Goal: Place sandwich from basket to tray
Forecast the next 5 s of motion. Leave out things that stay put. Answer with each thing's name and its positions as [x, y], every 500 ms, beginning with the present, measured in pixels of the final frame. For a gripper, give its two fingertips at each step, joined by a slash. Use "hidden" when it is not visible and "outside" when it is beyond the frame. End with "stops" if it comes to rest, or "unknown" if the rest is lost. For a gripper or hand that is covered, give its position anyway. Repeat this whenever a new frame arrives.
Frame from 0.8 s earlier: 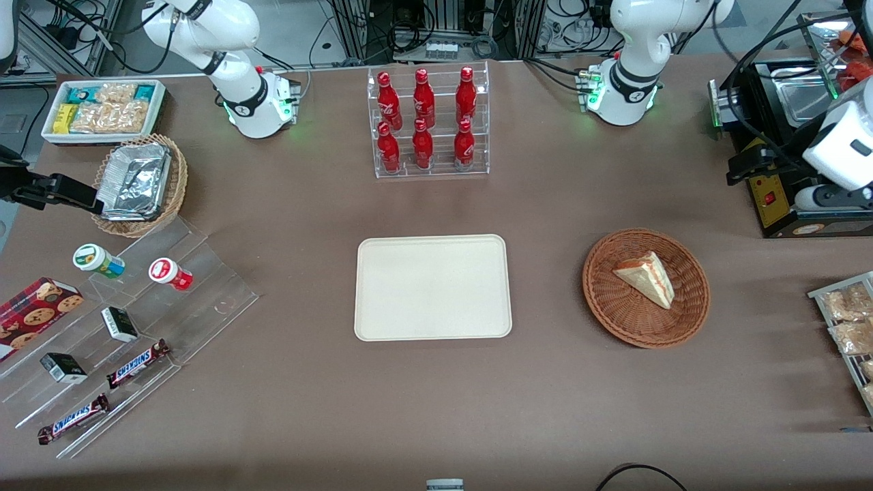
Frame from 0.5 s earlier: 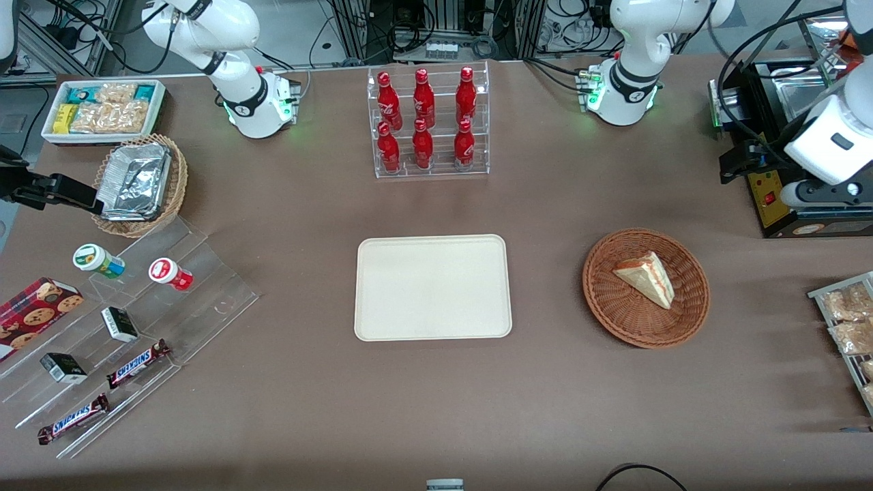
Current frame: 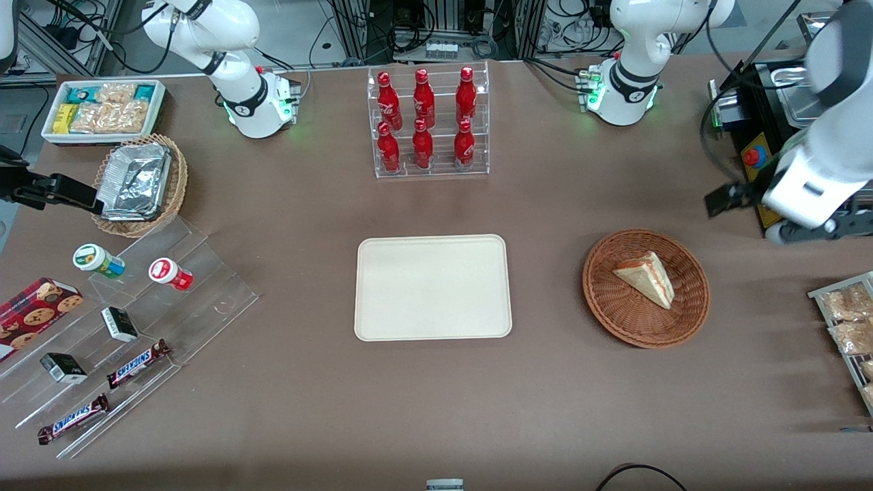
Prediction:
wrapped triangular sandwich: [647, 278] [647, 278] [647, 278] [647, 278] [646, 279] [616, 261] [567, 237] [474, 250] [440, 272] [434, 280] [434, 280]
gripper: [713, 208]/[767, 201] [672, 265]/[701, 239] [638, 276]/[657, 249] [639, 280]/[657, 255] [646, 277]/[652, 267] [644, 253]/[648, 249] [561, 219]/[567, 215] [453, 230]/[460, 229] [436, 261]/[442, 260] [431, 270]/[441, 269] [427, 264]/[466, 257]

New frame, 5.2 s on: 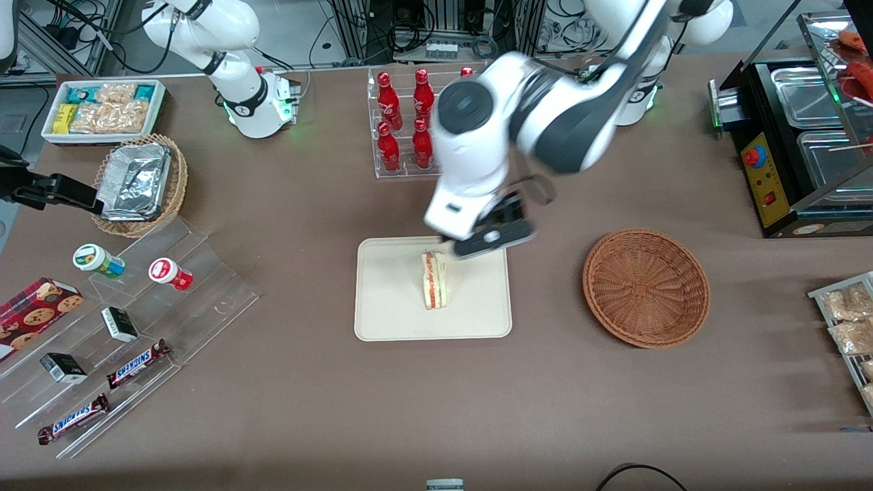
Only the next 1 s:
gripper: [460, 243]/[505, 230] [592, 200]/[648, 187] [708, 170]/[767, 170]

